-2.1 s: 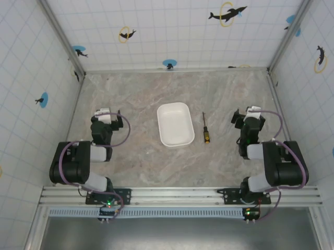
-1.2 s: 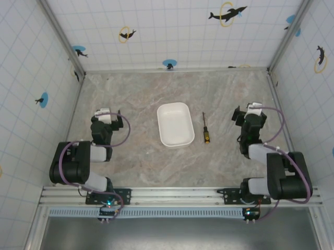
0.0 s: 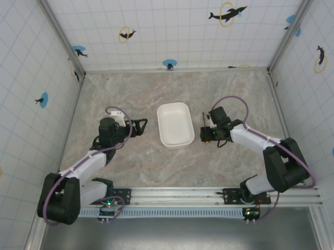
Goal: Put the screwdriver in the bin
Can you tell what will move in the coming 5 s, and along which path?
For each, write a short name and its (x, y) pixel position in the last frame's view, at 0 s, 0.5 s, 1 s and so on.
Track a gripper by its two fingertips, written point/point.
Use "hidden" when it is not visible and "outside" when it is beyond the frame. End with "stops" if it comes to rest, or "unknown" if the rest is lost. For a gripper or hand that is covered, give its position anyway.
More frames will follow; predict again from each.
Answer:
black and yellow screwdriver: (206, 129) (206, 129) (205, 129) (200, 126) (187, 118) (174, 110) (175, 125) (177, 129) stops
robot's left gripper: (134, 121)/(146, 120) (133, 122)/(146, 121) (133, 123)/(146, 122) (134, 123)/(146, 122) (134, 123)/(146, 122) (132, 124)/(145, 123) (132, 125)/(145, 124) (132, 125)/(146, 124) (132, 125)/(146, 124) (130, 121)/(144, 120) (109, 102)/(128, 100)
robot's right gripper: (201, 136)/(216, 135) (203, 139)/(212, 138) (205, 140)/(210, 139) (205, 139)/(210, 139) (192, 90)/(197, 90) (178, 122)/(182, 121) (178, 137)/(182, 136) (180, 139)/(184, 137) (178, 138)/(185, 137) (178, 135)/(188, 133) (201, 112)/(213, 107)

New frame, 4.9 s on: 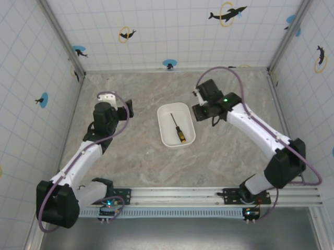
robot's left gripper: (112, 103)/(131, 101) (93, 101)/(113, 98) (93, 110)/(112, 107) (98, 115)/(116, 113) stops
robot's right gripper: (195, 114)/(207, 109) (239, 110)/(252, 111) (242, 111)/(254, 114) (241, 109)/(253, 112) (239, 108)/(255, 112) stops

